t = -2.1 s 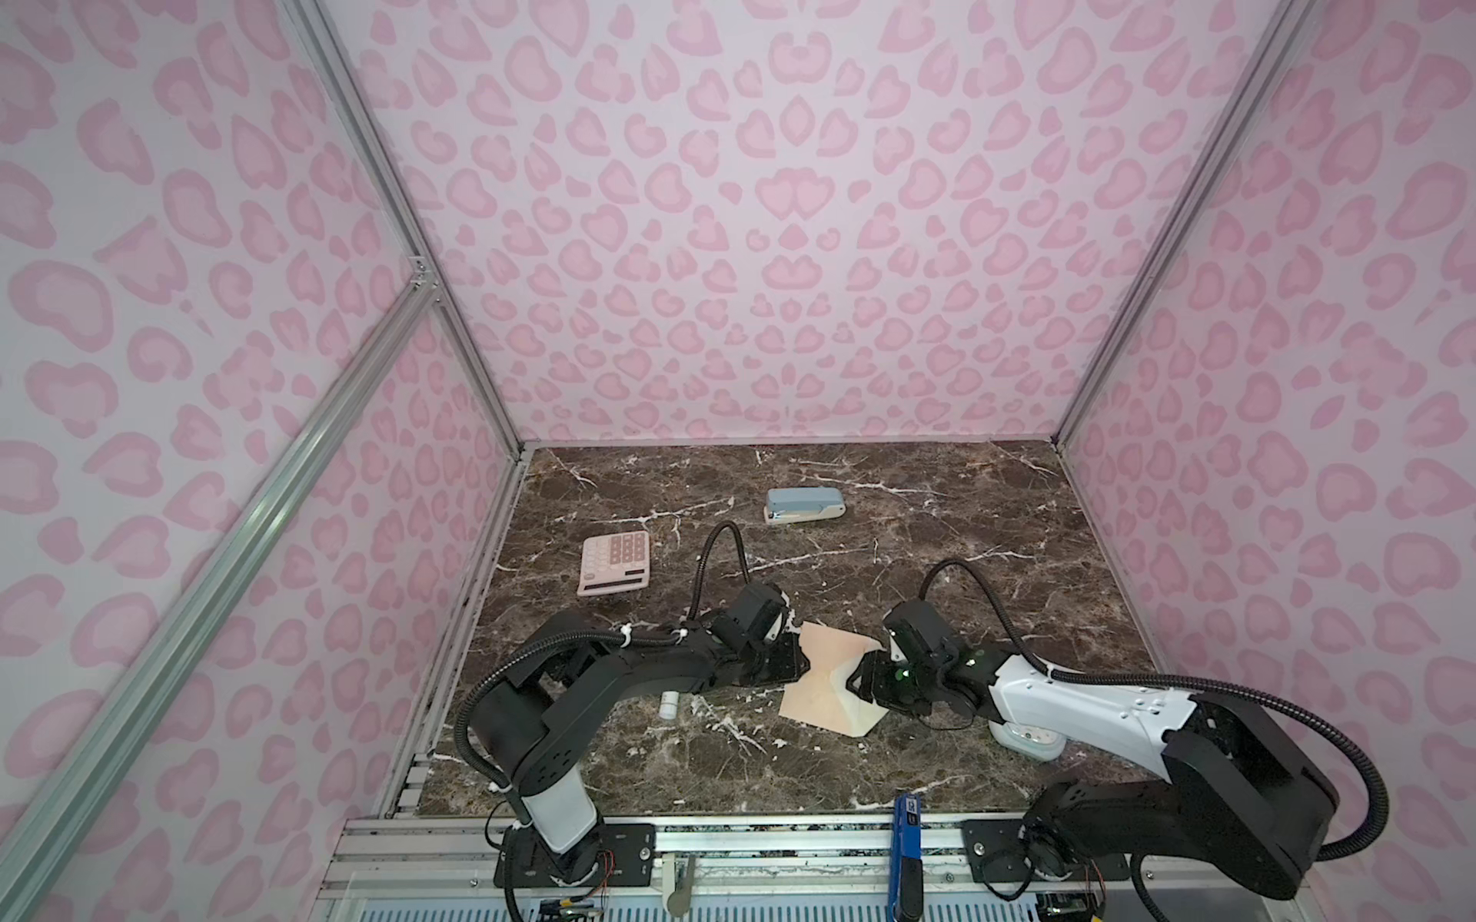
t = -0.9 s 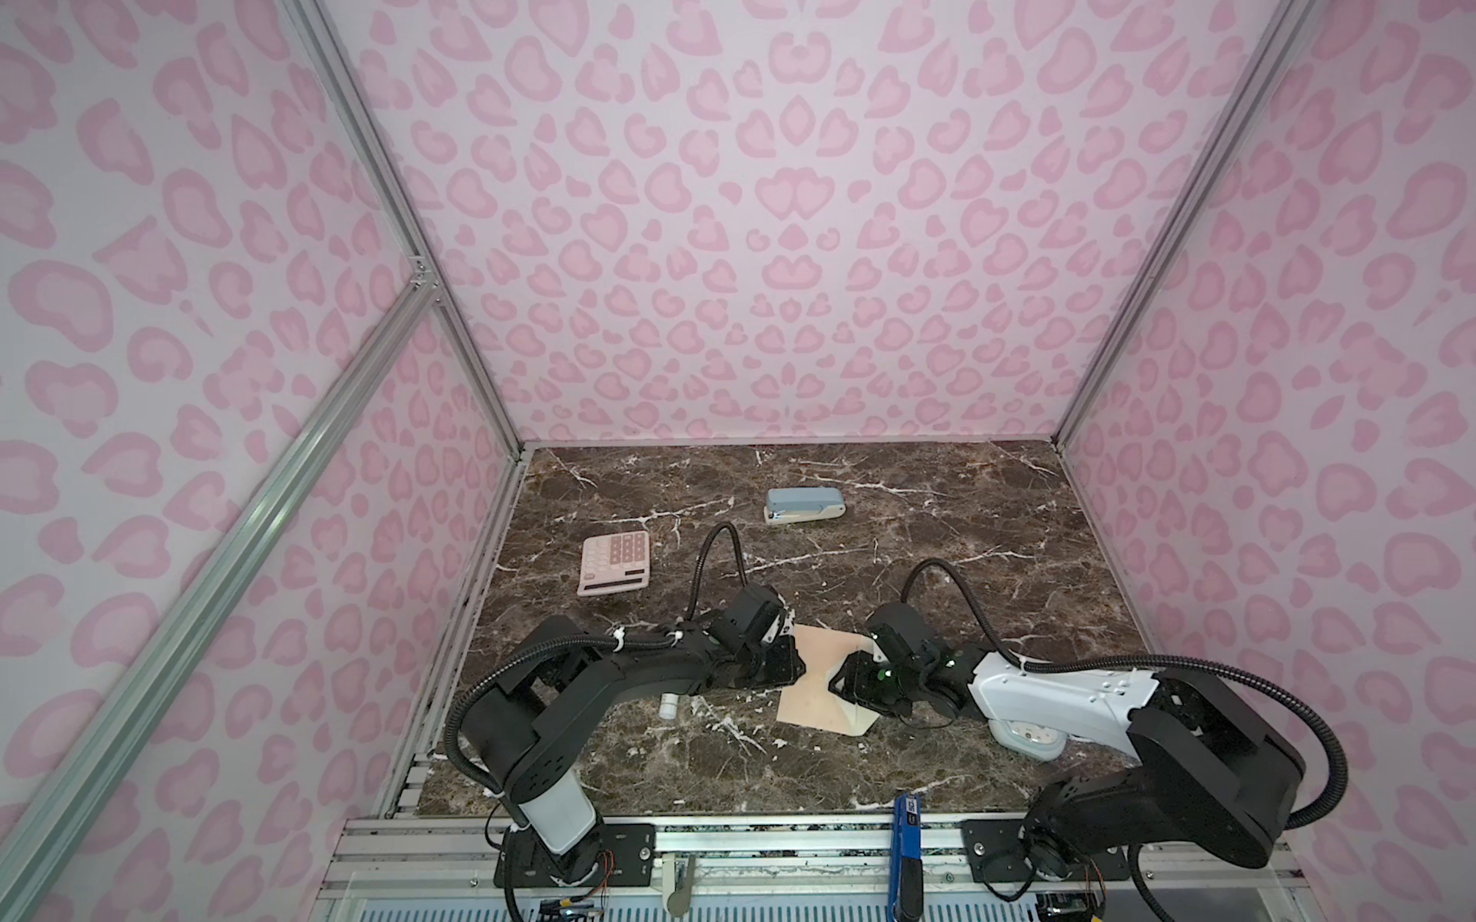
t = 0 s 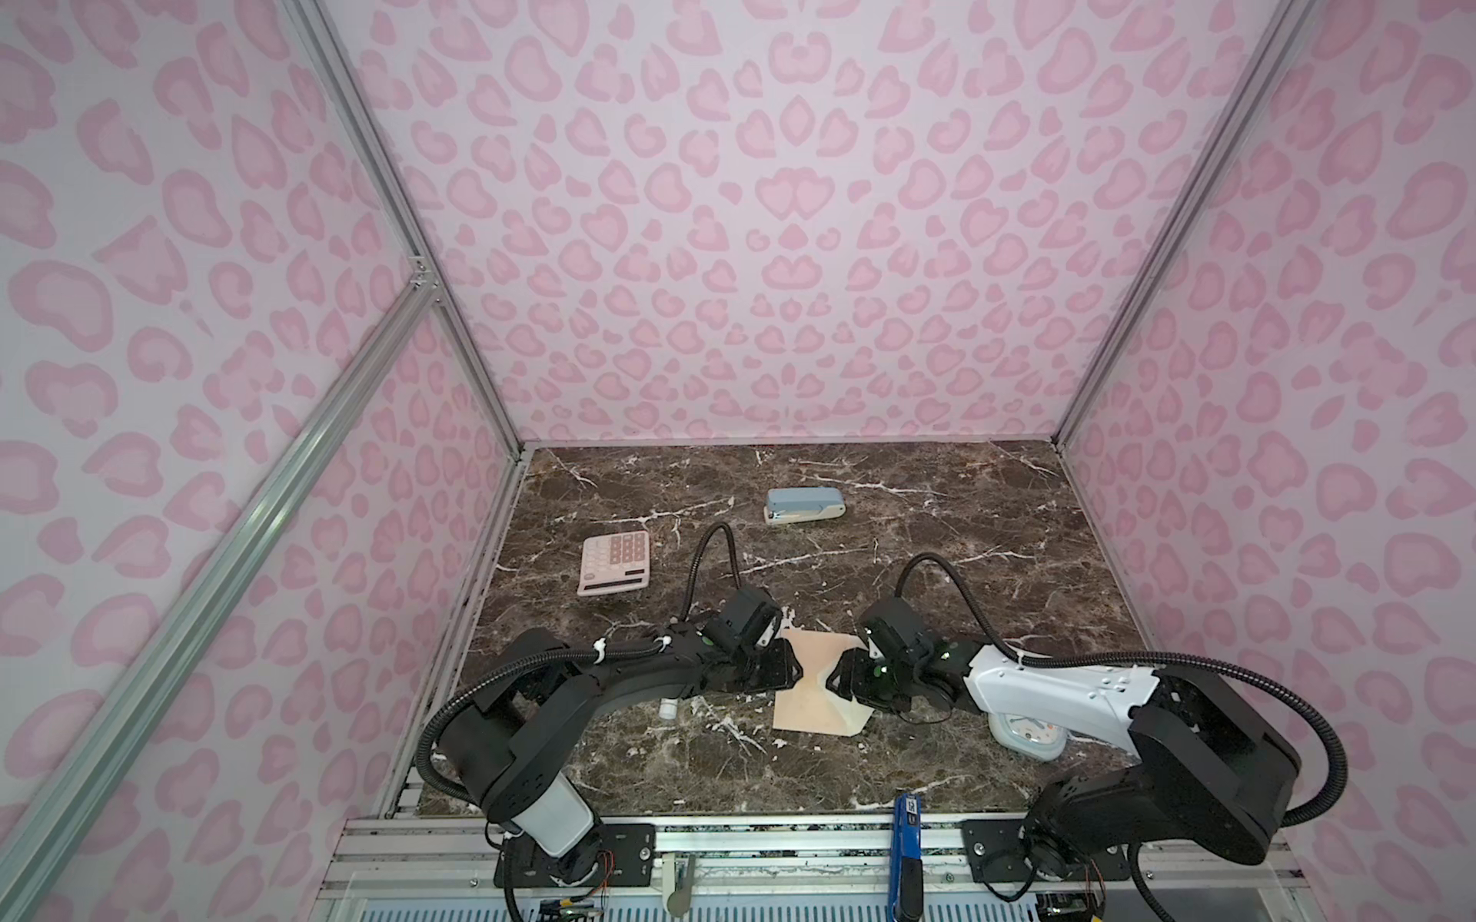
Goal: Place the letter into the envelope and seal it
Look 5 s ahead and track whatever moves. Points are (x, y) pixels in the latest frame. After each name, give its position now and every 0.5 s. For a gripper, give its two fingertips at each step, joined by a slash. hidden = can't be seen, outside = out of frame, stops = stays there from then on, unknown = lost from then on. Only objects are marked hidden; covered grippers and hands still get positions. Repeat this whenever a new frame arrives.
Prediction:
robot's left gripper: (781, 676)/(803, 673) (774, 675)/(798, 672) (781, 673)/(801, 671) (781, 674)/(800, 671) (781, 674)/(800, 672) (781, 674)/(800, 672) (780, 675)/(800, 672) (781, 674)/(800, 672) (777, 676)/(797, 674) (773, 652)/(805, 648) (713, 594)/(758, 589)
robot's right gripper: (828, 685)/(854, 694) (827, 683)/(853, 691) (826, 683)/(852, 691) (820, 679)/(846, 687) (827, 681)/(856, 688) (820, 680)/(849, 688) (818, 679)/(847, 686) (811, 680)/(841, 686) (817, 675)/(849, 680) (836, 631)/(869, 634) (861, 610)/(889, 609)

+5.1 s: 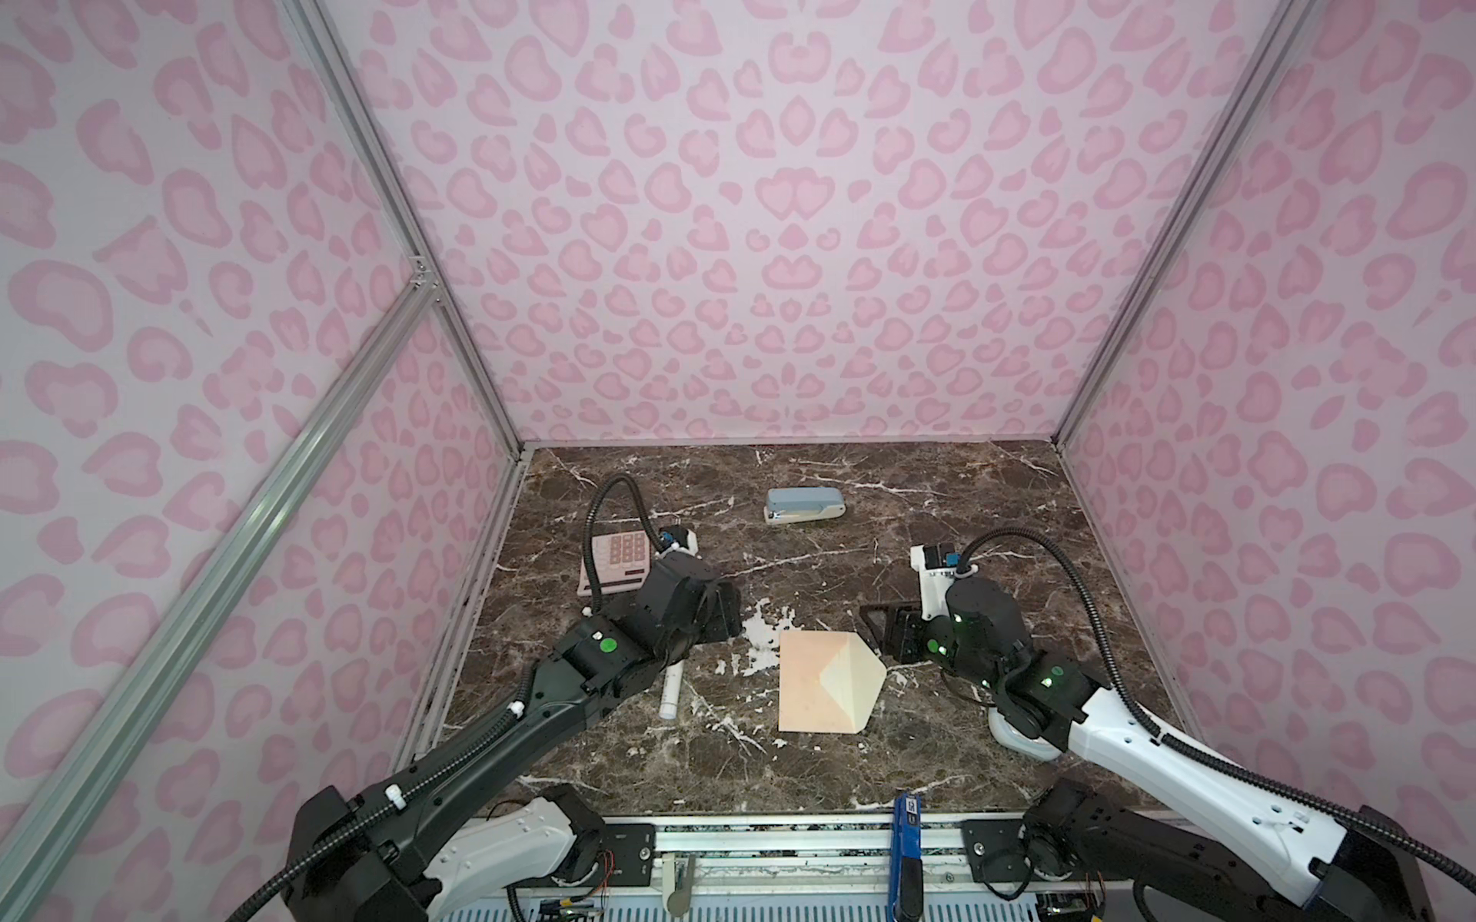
white glue stick: (671, 687) (671, 687) (671, 687) (671, 687) (671, 687) (671, 687) (692, 629) (752, 602) (772, 605) (783, 605) (789, 604)
clear glue stick cap: (669, 708) (669, 708) (669, 708) (669, 708) (669, 708) (669, 708) (690, 655) (756, 581) (778, 583) (790, 582) (796, 579)
robot's left gripper: (691, 600)/(737, 594) (641, 671)/(686, 660) (651, 686)/(688, 680) (659, 684)/(685, 682) (662, 688)/(681, 688) (664, 689)/(681, 689) (686, 627)/(703, 627) (752, 596)/(768, 603) (779, 586)/(794, 595) (791, 592)/(805, 601) (794, 591)/(809, 600)
robot's right gripper: (860, 611)/(888, 608) (816, 645)/(841, 631) (791, 665)/(815, 648) (792, 665)/(815, 648) (792, 666)/(815, 649) (792, 665)/(816, 648) (798, 632)/(823, 616) (790, 568)/(818, 560) (779, 577)/(809, 570) (779, 573)/(804, 567) (784, 568)/(797, 565)

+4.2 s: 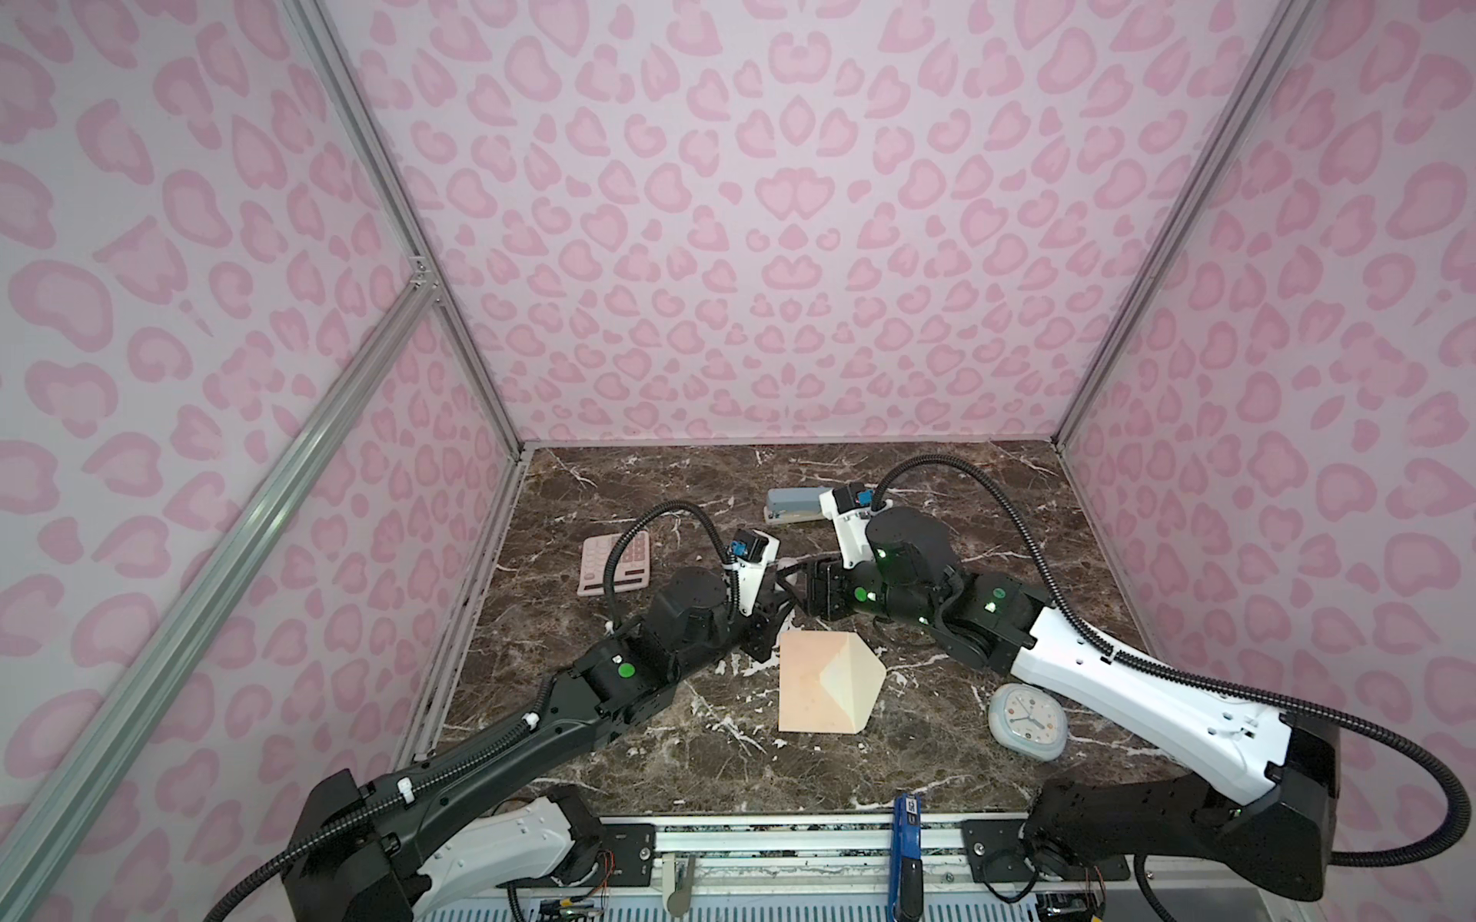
clear glue stick cap: (786, 583) (793, 581) (799, 579) (805, 576) (809, 570) (802, 532) (825, 516) (875, 528) hidden hidden hidden
robot's left gripper: (783, 586)/(798, 595) (793, 593)/(807, 603) (795, 591)/(810, 600) (802, 588)/(816, 598) (804, 586)/(818, 596) (800, 609)/(814, 618) (792, 606)/(807, 616) (787, 605)/(802, 614) (788, 606)/(803, 616) (798, 616)/(813, 626) (798, 617)/(813, 627)
robot's right gripper: (777, 576)/(806, 569) (782, 570)/(802, 566) (786, 568)/(798, 565) (793, 565)/(804, 562) (798, 557)/(809, 555) (796, 522)/(806, 521) (811, 505)/(821, 504) (876, 517)/(886, 518) (904, 552)/(915, 554) (906, 573)/(917, 575) (902, 585)/(914, 587)

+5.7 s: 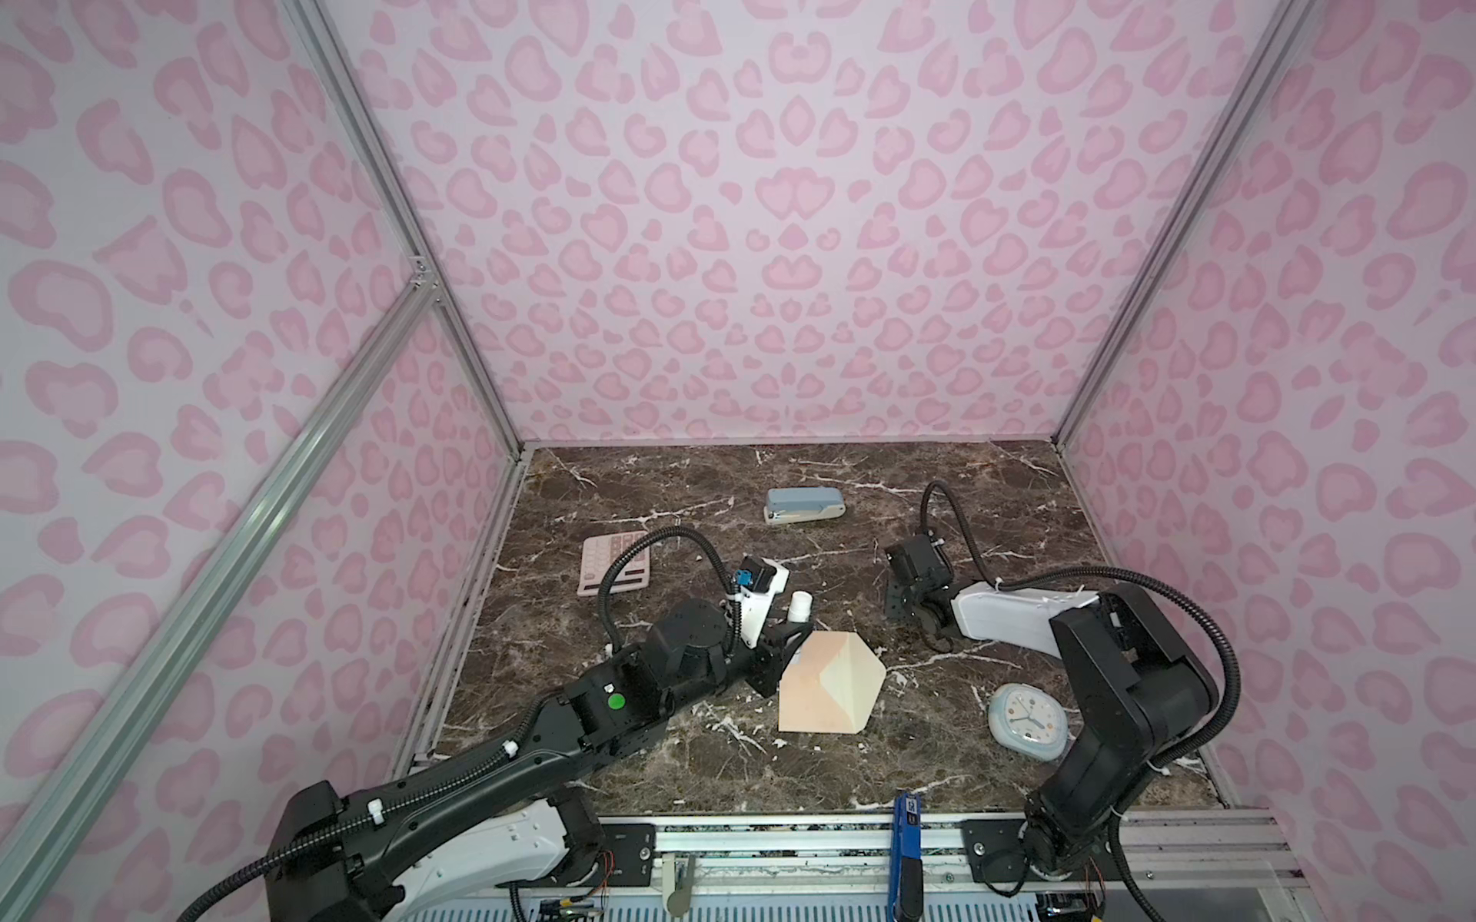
white glue stick: (793, 625) (789, 627) (782, 627) (774, 615) (784, 600) (794, 585) (794, 575) stops
robot's left gripper: (797, 615)/(811, 626) (793, 619)/(808, 629) (784, 618)/(799, 628) (766, 599)/(782, 607) (759, 561)/(772, 569) (800, 567)/(809, 577) (799, 565)/(808, 575) (796, 558)/(808, 567) stops
robot's right gripper: (902, 595)/(917, 597) (897, 594)/(922, 597) (892, 569)/(922, 574) (859, 573)/(886, 566) (811, 639)/(826, 615) (807, 628)/(821, 606) (796, 622)/(807, 602) (788, 610)/(809, 586) (781, 596)/(799, 577) stops

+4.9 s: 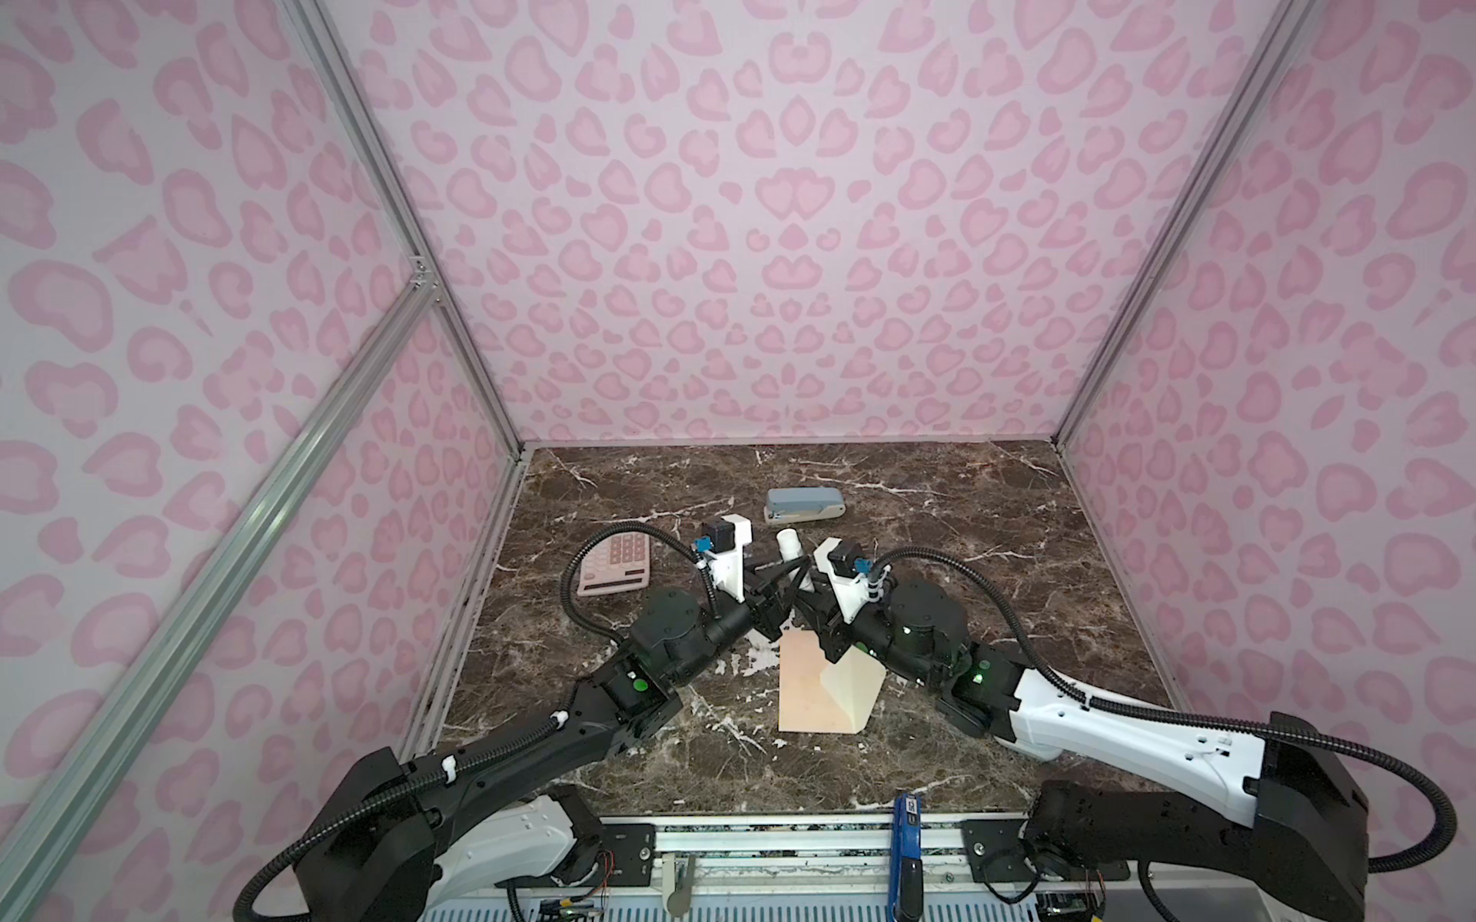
white glue stick: (796, 565) (800, 586) (771, 572) (749, 558) (749, 552) (754, 548) (759, 547) (766, 547) (787, 573) (795, 590) (764, 571)
robot's left gripper: (795, 553)/(808, 559) (806, 580)/(813, 591) (787, 572)/(797, 582) (741, 543)/(757, 546) (747, 535)/(764, 537) (749, 533)/(766, 535) (751, 533)/(767, 534) (767, 534)/(782, 539) (797, 564)/(804, 579) (807, 586)/(808, 603) (755, 549)/(768, 555)
robot's right gripper: (786, 589)/(796, 579) (789, 619)/(795, 608) (786, 623)/(803, 588) (768, 603)/(795, 573) (749, 584)/(775, 559) (747, 570)/(767, 552) (754, 562)/(764, 554) (764, 568)/(774, 559) (770, 607)/(774, 595) (782, 635)/(782, 616) (770, 614)/(790, 578)

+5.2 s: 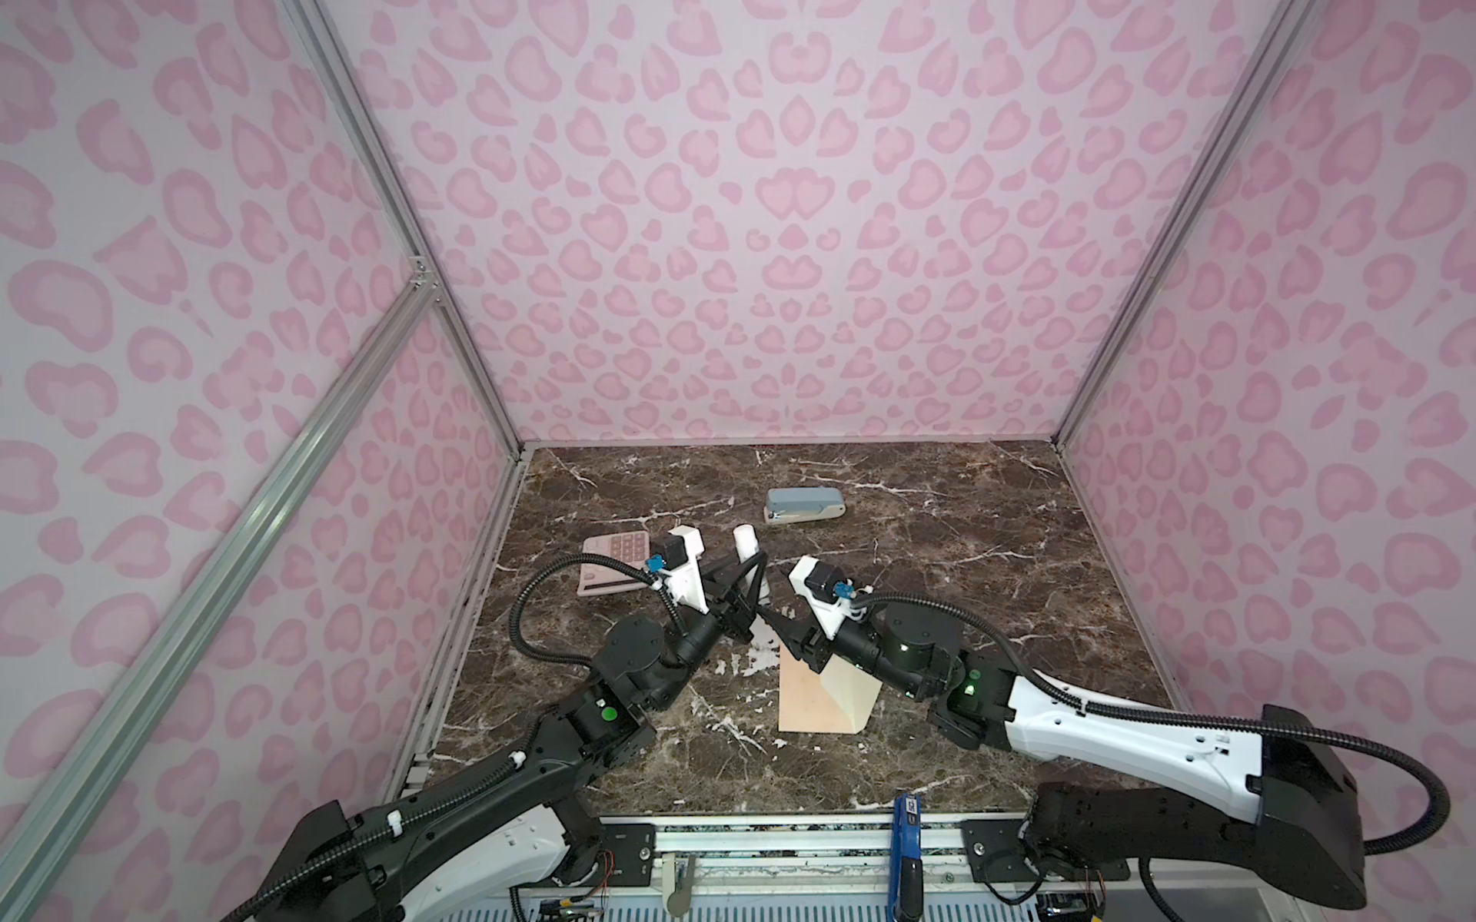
white glue stick: (752, 562) (742, 554) (736, 549) (733, 549) (743, 558) (750, 561) (754, 562) (758, 563) (766, 572) (779, 593) (752, 579)
robot's left gripper: (750, 549)/(764, 553) (734, 538)/(750, 540) (734, 537)/(749, 539) (732, 535)/(747, 537) (741, 547)/(756, 550) (756, 550)/(770, 555) (758, 550)/(772, 556) (757, 549)/(771, 555) (763, 556)/(774, 564) (789, 587)/(791, 601) (768, 571)/(774, 583)
robot's right gripper: (755, 604)/(779, 571) (739, 582)/(765, 556) (733, 577)/(753, 559) (731, 572)/(756, 550) (744, 590)/(770, 564) (745, 587)/(766, 566) (751, 580)/(763, 569) (754, 582)/(764, 572) (759, 591)/(768, 580) (767, 633)/(770, 621) (781, 633)/(793, 598)

